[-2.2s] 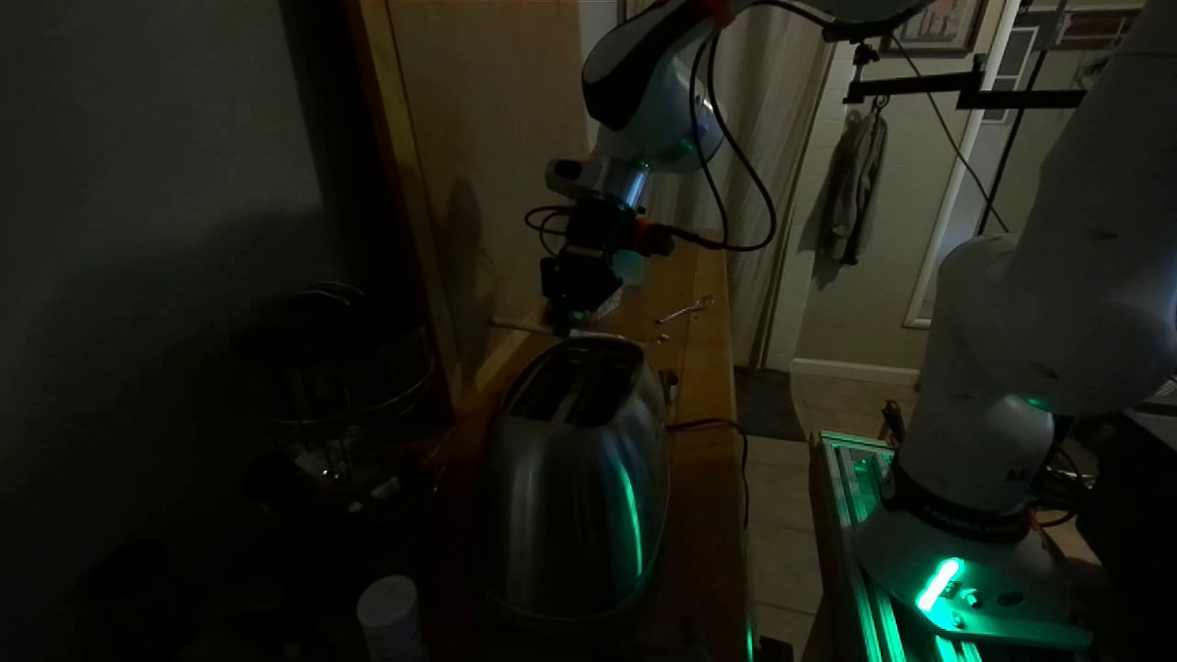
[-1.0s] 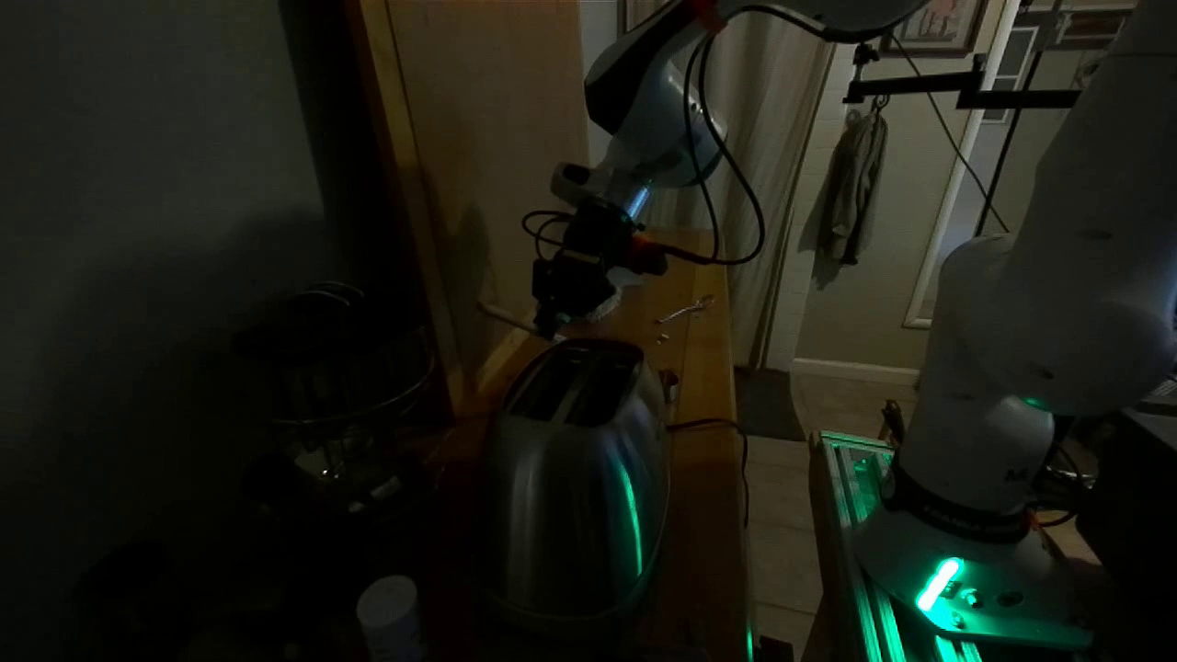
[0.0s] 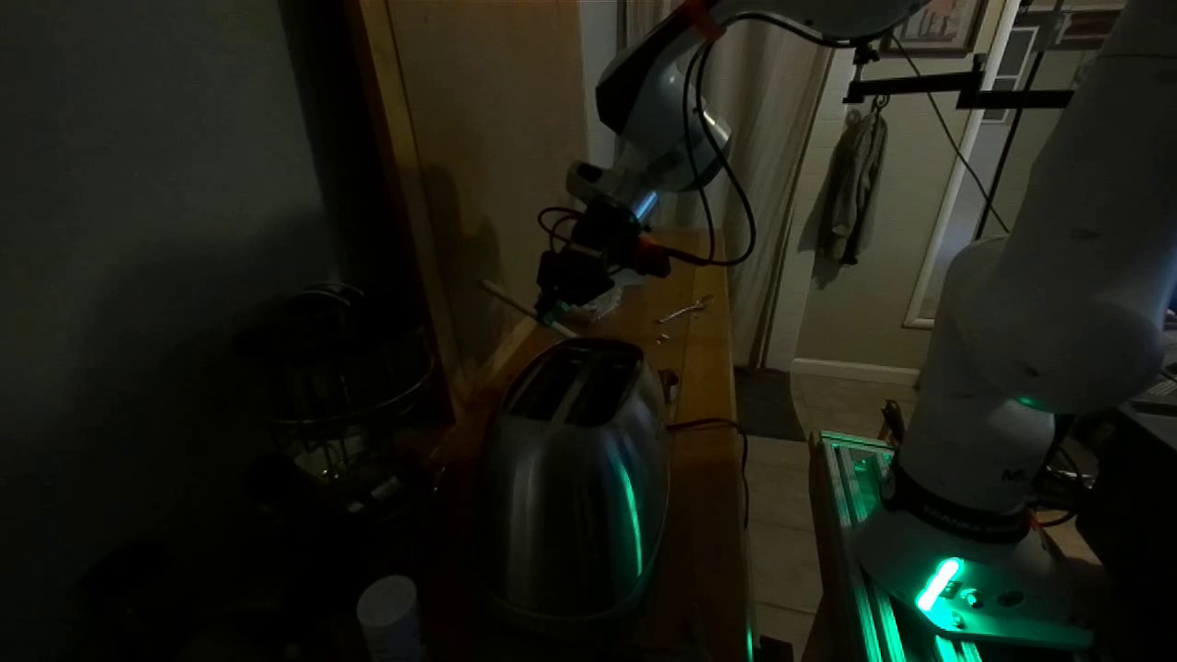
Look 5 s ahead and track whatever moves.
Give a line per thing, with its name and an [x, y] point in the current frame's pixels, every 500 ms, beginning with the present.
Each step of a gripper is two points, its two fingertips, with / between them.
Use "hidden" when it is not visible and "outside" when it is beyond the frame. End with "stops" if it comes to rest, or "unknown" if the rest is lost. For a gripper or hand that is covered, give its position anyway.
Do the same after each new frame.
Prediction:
wooden spoon: [552, 324] [551, 316] [550, 307] [548, 296] [548, 296] [548, 296] [548, 296] [549, 295] [557, 290] [566, 282] [567, 278]
gripper: [539, 322]/[545, 325] [538, 317]/[544, 319] [539, 306]/[545, 308] [541, 293]/[546, 295] [539, 295]/[544, 297] [538, 295]/[544, 297] [539, 294]/[545, 295] [540, 295]/[545, 296] [548, 288]/[553, 289] [557, 278]/[563, 278] [558, 276]/[565, 277]

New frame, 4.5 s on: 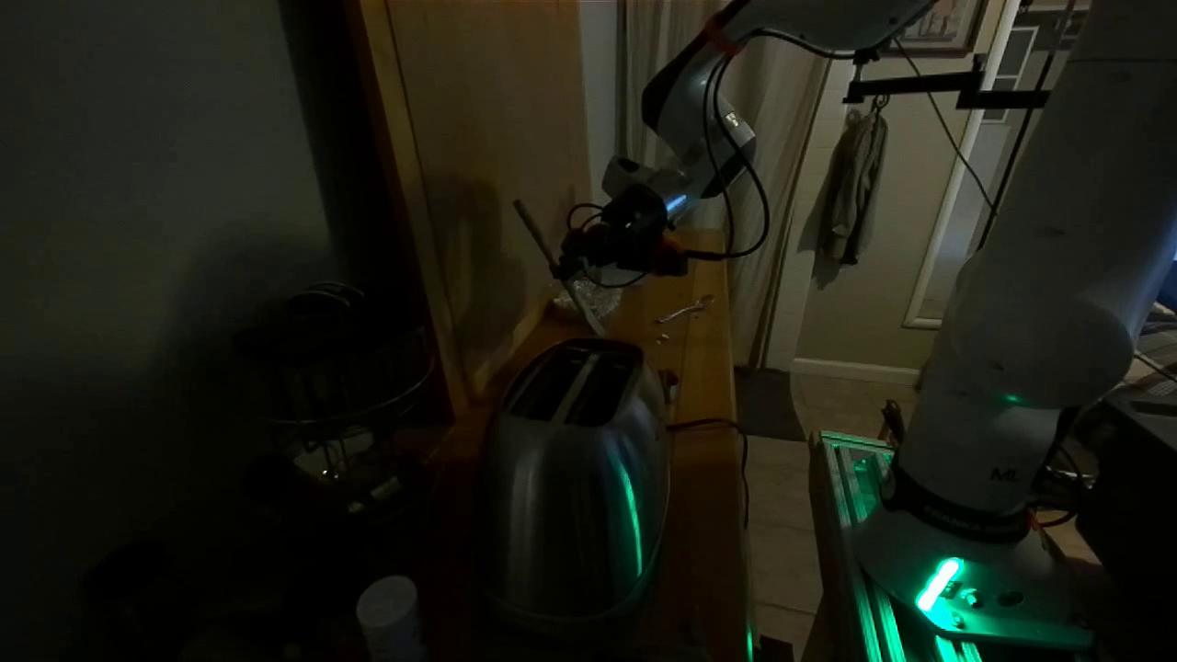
wooden spoon: [566, 281] [567, 277] [569, 275] [570, 280] [567, 282] [556, 274] [563, 282] [580, 288] [613, 304] [639, 321] [642, 333]
gripper: [557, 277]/[564, 278] [558, 276]/[565, 277] [560, 269]/[567, 270] [561, 272]/[568, 273] [558, 275]/[565, 277] [546, 266]/[553, 268] [549, 277]/[556, 280] [565, 289]/[571, 292] [602, 307]/[606, 310] [624, 327]/[627, 331] [630, 337]/[633, 340]

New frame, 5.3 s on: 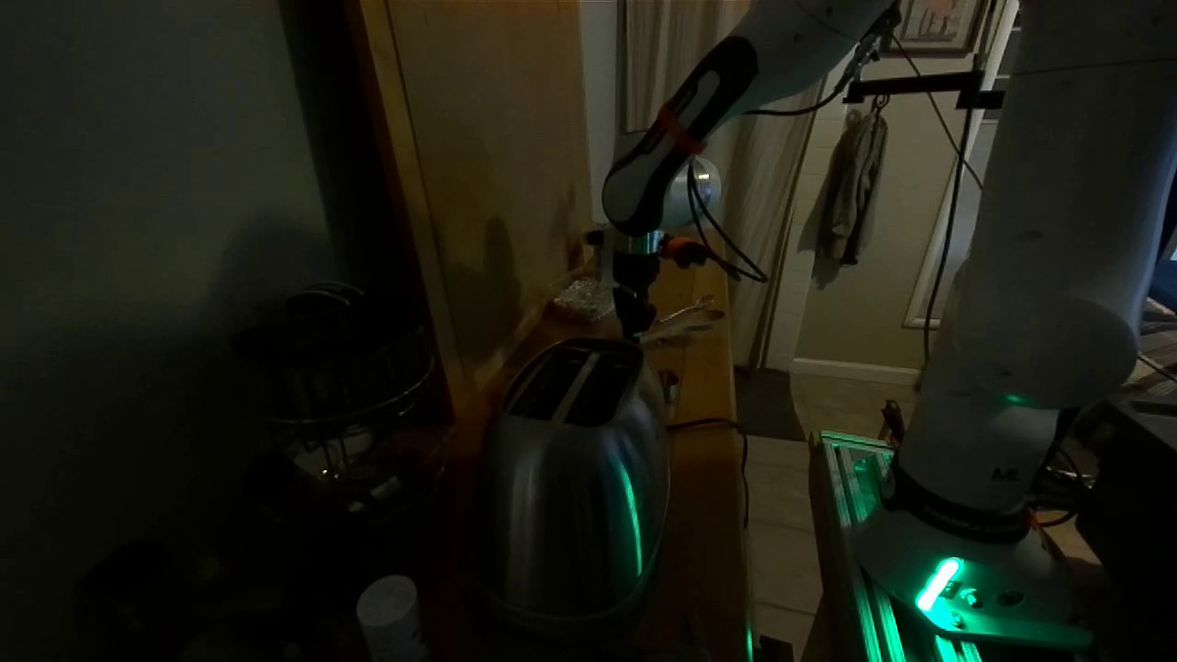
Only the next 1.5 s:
gripper: [630, 343]/[633, 346] [627, 346]/[630, 350] [614, 334]/[626, 347] [597, 285]/[619, 306]

